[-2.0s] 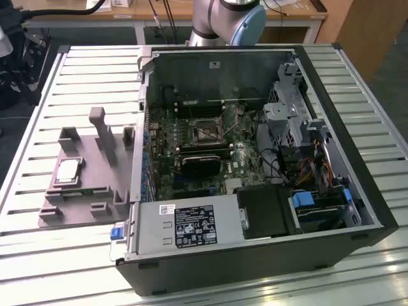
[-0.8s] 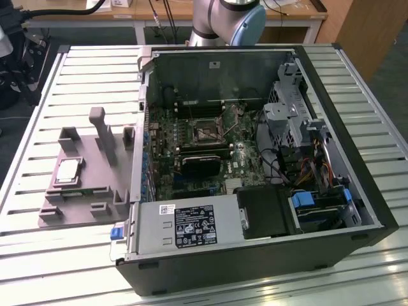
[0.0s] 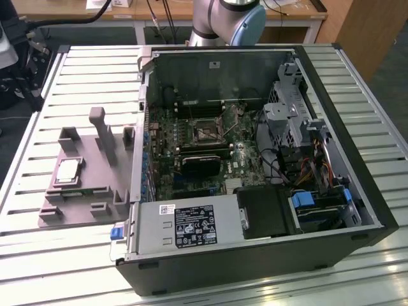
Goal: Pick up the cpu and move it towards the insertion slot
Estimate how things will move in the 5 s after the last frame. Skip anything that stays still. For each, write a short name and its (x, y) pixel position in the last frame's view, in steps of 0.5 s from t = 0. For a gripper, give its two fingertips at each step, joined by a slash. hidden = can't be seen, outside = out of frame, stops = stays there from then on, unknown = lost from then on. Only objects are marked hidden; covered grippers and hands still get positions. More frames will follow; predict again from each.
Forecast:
black two-finger gripper: (34, 110)/(40, 110) (36, 115)/(42, 114) (38, 120)/(44, 118) (40, 124)/(46, 123) (41, 128)/(47, 127) (43, 132)/(49, 131) (45, 136)/(51, 135) (47, 140)/(52, 139) (49, 144)/(54, 142) (51, 147)/(56, 146) (53, 151)/(58, 150)

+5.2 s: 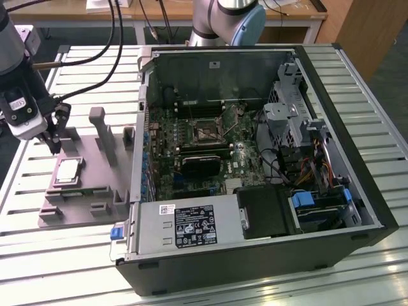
black two-finger gripper: (54, 153)/(59, 152) (55, 157)/(60, 156) (57, 160)/(62, 159) (59, 163)/(64, 162) (60, 166)/(65, 165) (61, 168)/(66, 167) (62, 170)/(67, 169) (63, 172)/(68, 171) stops

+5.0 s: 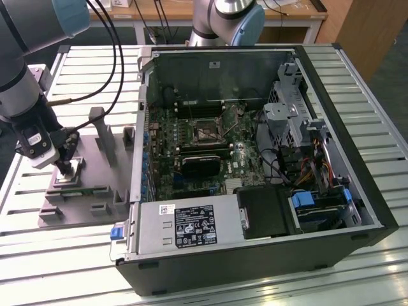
black two-finger gripper: (63, 173)/(69, 173) (58, 174)/(74, 172) (54, 174)/(77, 171) (52, 173)/(79, 170) stops

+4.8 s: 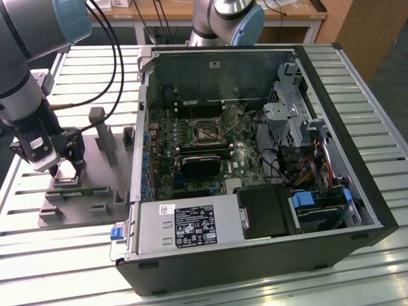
silver square CPU: (68, 170) (68, 170) (68, 170) (66, 169) (65, 166) (63, 163) (61, 161) (59, 158) (55, 152) (52, 147) (48, 140)
black two-finger gripper: (54, 175)/(80, 173) (54, 175)/(80, 173) (55, 175)/(79, 173) (54, 174)/(77, 171) (53, 171)/(76, 168) (51, 168)/(74, 165) (49, 165)/(72, 162) (47, 161)/(70, 159) (43, 156)/(67, 154) (39, 151)/(64, 149) (35, 144)/(61, 142)

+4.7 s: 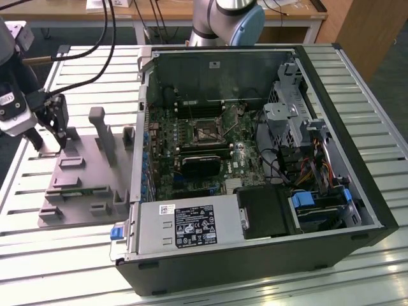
silver square CPU: (50, 145) (46, 138) (42, 131) (38, 124) (34, 116) (30, 109) (25, 102) (21, 94) (18, 90) (21, 90) (26, 90)
black two-finger gripper: (38, 149)/(63, 147) (33, 141)/(59, 139) (29, 134)/(56, 132) (25, 127)/(52, 124) (20, 120)/(48, 117) (15, 112)/(44, 110) (10, 105)/(41, 102) (5, 98)/(37, 94) (3, 93)/(34, 90) (5, 93)/(37, 90) (10, 93)/(42, 90)

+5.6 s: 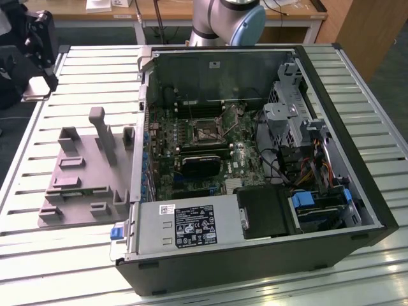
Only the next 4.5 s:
silver square CPU: (38, 89) (49, 88) (61, 87) (73, 87) (84, 86) (95, 86) (108, 85) (120, 84) (131, 84) (143, 84)
black two-finger gripper: (22, 92)/(53, 89) (34, 92)/(64, 89) (46, 91)/(76, 88) (58, 91)/(87, 88) (69, 90)/(98, 88) (81, 90)/(110, 87) (94, 89)/(122, 87) (106, 89)/(134, 86) (118, 89)/(145, 86) (129, 88)/(157, 85)

